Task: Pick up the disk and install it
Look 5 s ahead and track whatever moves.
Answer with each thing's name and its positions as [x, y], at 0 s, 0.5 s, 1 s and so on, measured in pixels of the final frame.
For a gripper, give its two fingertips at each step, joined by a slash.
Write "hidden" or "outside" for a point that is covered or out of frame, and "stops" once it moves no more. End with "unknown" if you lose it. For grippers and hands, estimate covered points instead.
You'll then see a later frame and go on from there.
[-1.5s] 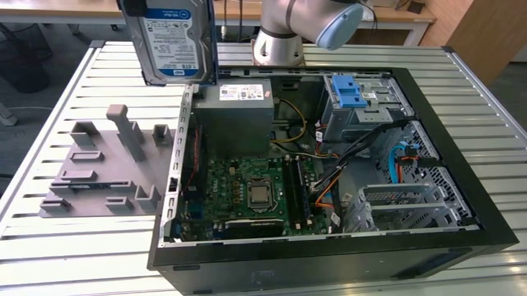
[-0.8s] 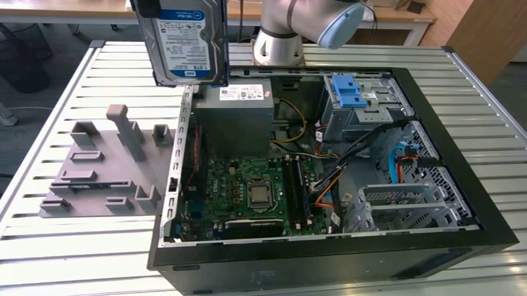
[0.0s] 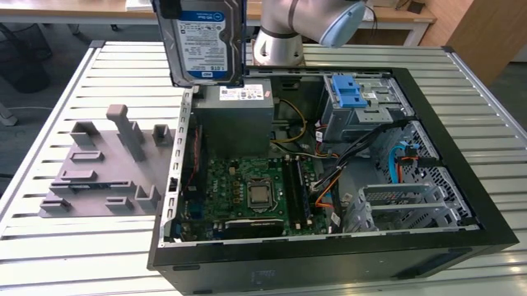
hard disk in blue caddy: [203, 39] [218, 39] [233, 40] [248, 40] [255, 40] [256, 41] [258, 41] [260, 44] [261, 47] [263, 50] [269, 52]
black Robotiq gripper: [171, 17]/[173, 11] [188, 18]/[189, 11] [204, 19]/[205, 12] [220, 19]/[221, 13] [227, 20]/[228, 13] [229, 20]/[230, 14] [231, 21]/[231, 14] [232, 25]/[233, 18] [234, 29]/[234, 23] [235, 34]/[236, 27] [241, 36]/[242, 29]

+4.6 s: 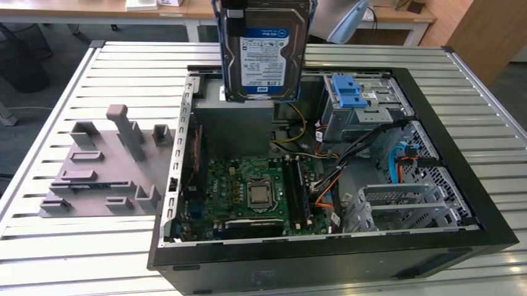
hard disk in blue caddy: [263, 51] [270, 52] [276, 54] [283, 55] [289, 56] [293, 58] [296, 59] [298, 61] [301, 62] [303, 65] [305, 69]
black Robotiq gripper: [236, 35]/[236, 28] [243, 36]/[244, 30] [250, 38]/[251, 31] [258, 40]/[258, 33] [265, 42]/[265, 34] [269, 43]/[269, 36] [272, 44]/[272, 37] [275, 46]/[274, 38] [278, 47]/[277, 40] [280, 50]/[279, 43] [281, 54]/[280, 47]

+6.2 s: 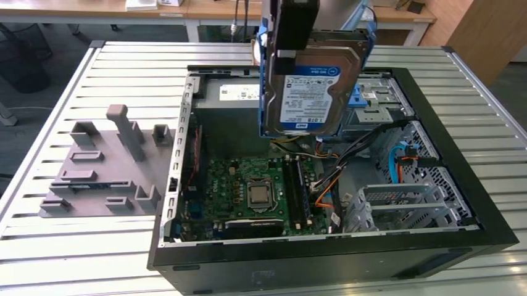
hard disk in blue caddy: [311, 86] [314, 90] [317, 95] [321, 104] [329, 110] [342, 113] [349, 120] [355, 125] [356, 126] [358, 127] [361, 127]
black Robotiq gripper: [285, 73]/[284, 65] [287, 78]/[286, 70] [290, 84]/[289, 76] [292, 95]/[291, 86] [301, 101]/[300, 92] [315, 104]/[314, 95] [323, 112]/[321, 103] [328, 118]/[326, 109] [329, 120]/[327, 111] [332, 120]/[330, 111] [336, 121]/[333, 112]

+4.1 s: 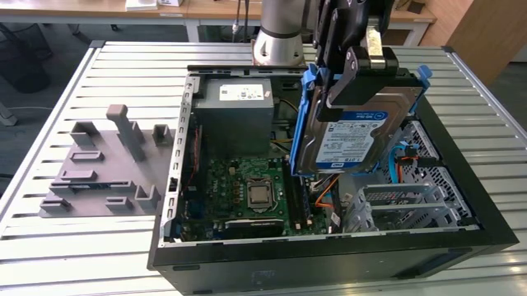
hard disk in blue caddy: [356, 127] [359, 127] [362, 127] [366, 130] [372, 136] [372, 138] [373, 138] [374, 138] [376, 138] [379, 139] [384, 142]
black Robotiq gripper: [329, 120]/[327, 111] [333, 120]/[330, 111] [336, 121]/[334, 112] [341, 124]/[338, 115] [347, 132]/[344, 122] [347, 133]/[344, 123] [347, 133]/[345, 123] [349, 133]/[346, 123] [351, 133]/[347, 123] [354, 134]/[351, 124] [360, 137]/[357, 127]

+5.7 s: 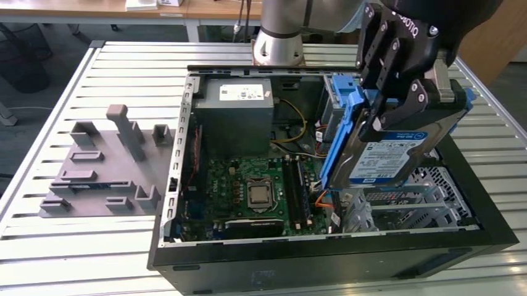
hard disk in blue caddy: [394, 145] [402, 145] [409, 146] [415, 146] [418, 149] [422, 150] [427, 151] [430, 151] [433, 151] [437, 152] [440, 153]
black Robotiq gripper: [371, 140]/[368, 130] [381, 140]/[377, 131] [390, 141]/[386, 131] [397, 142]/[393, 132] [399, 145]/[395, 135] [404, 146]/[400, 136] [410, 147]/[405, 137] [414, 147]/[409, 137] [417, 147]/[412, 137] [422, 148]/[417, 138] [425, 149]/[420, 139]

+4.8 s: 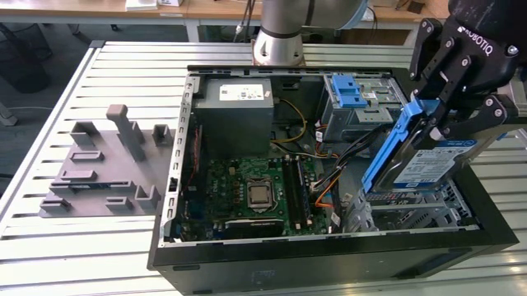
hard disk in blue caddy: [440, 152] [441, 154] [441, 157] [441, 159] [441, 160] [441, 161] [441, 162] [440, 163] [438, 165] [436, 168] [434, 170]
black Robotiq gripper: [425, 148]/[420, 138] [426, 151]/[421, 141] [426, 154]/[421, 144] [427, 155]/[422, 146] [427, 157]/[422, 147] [427, 158]/[422, 148] [427, 160]/[422, 150] [426, 161]/[421, 151] [424, 163]/[419, 153] [422, 165]/[417, 155] [420, 167]/[415, 158]

